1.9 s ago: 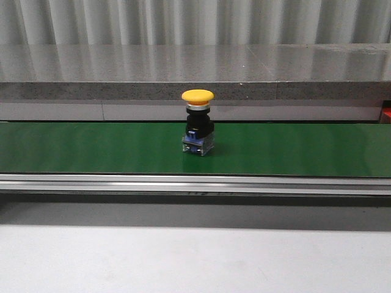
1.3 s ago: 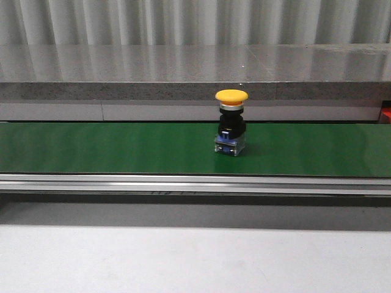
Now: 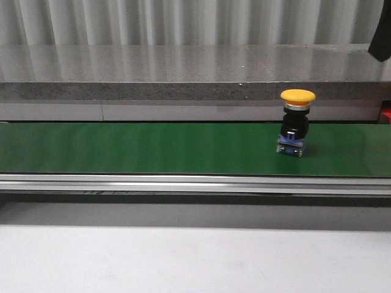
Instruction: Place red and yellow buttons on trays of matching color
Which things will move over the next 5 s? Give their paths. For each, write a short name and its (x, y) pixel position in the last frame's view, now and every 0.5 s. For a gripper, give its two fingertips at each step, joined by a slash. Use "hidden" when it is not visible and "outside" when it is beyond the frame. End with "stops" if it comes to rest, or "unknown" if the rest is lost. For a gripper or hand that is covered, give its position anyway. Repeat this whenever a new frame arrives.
yellow mushroom push button: (296, 123) (320, 123) (342, 124) hidden hidden hidden hidden hidden hidden hidden hidden
robot's right gripper: (389, 50)/outside (338, 84)/(370, 84) (329, 115)/(348, 113) outside outside outside outside outside outside stops

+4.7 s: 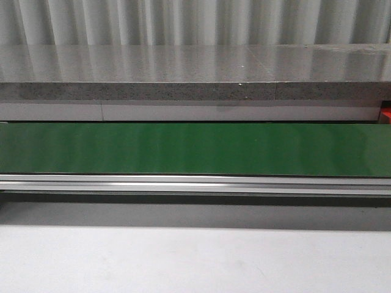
red mushroom push button: hidden hidden hidden hidden hidden hidden hidden (2, 120) (13, 120) (35, 120) (67, 120)

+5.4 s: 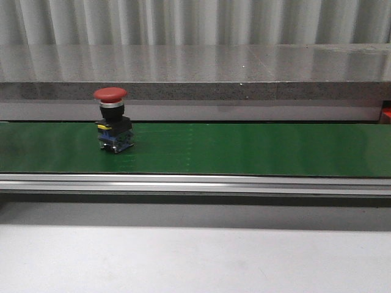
red mushroom push button: (114, 120) (137, 120) (160, 120) (184, 120) (206, 121) (229, 121) (252, 121) (277, 121) (301, 120) (318, 118) hidden
yellow mushroom push button: hidden hidden hidden (0, 120) (11, 120) (30, 120) (52, 120) (75, 120) (98, 120) (122, 120) (146, 120)
robot's right gripper: outside outside outside outside outside outside outside (354, 47)/outside (296, 94)/(330, 93) (302, 95)/(322, 95) outside

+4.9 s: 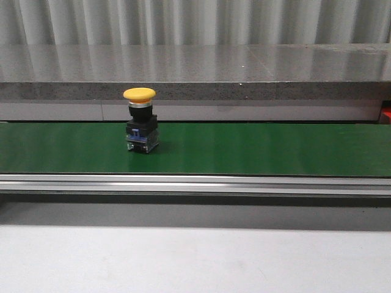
yellow mushroom push button: (141, 120) (165, 121) (188, 121) (213, 121) (238, 121) (260, 121) (285, 121) (309, 121) (335, 121) hidden hidden
robot's right gripper: outside outside outside outside outside outside outside (370, 53)/outside (339, 87)/(361, 86) (348, 113)/(362, 111) outside

